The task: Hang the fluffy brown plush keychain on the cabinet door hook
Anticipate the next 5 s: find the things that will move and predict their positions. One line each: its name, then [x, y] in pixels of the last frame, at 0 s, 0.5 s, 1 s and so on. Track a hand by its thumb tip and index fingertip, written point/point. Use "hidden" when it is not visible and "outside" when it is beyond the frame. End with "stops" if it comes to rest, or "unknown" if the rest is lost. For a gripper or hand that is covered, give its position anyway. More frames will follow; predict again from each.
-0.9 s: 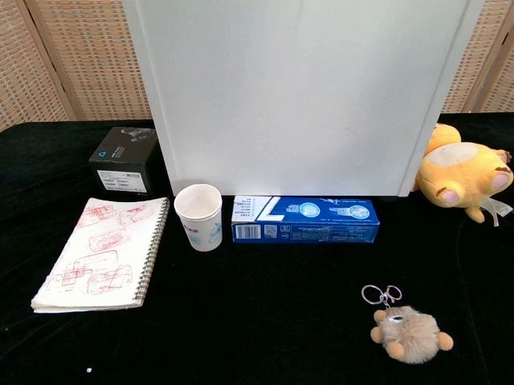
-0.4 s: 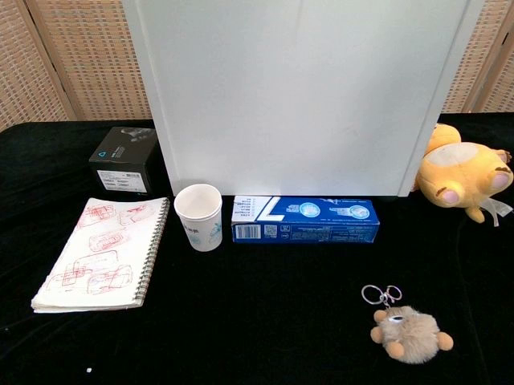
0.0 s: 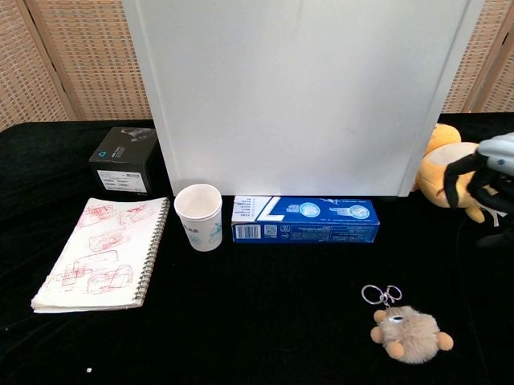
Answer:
fluffy brown plush keychain: [408, 330] [408, 330] [408, 330] [408, 330] [408, 330] [408, 330] [408, 330] [406, 326] [365, 278] [386, 181] [395, 88]
right five-fingered robot hand: [479, 243]/[453, 204] [400, 272]/[393, 260] [381, 282]/[375, 272] [370, 290]/[365, 282] [372, 292]/[367, 285] [370, 288]/[367, 282] [369, 288]/[366, 282] [365, 278]/[361, 273] [362, 235]/[358, 229] [389, 112]/[384, 104] [405, 38]/[400, 30]

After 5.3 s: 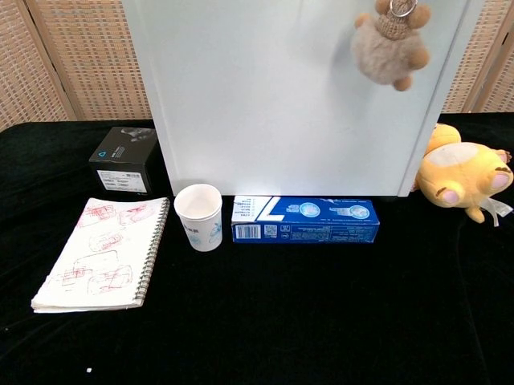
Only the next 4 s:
fluffy brown plush keychain: [391, 37] [330, 42] [316, 50] [309, 40] [312, 50] [303, 66] stops

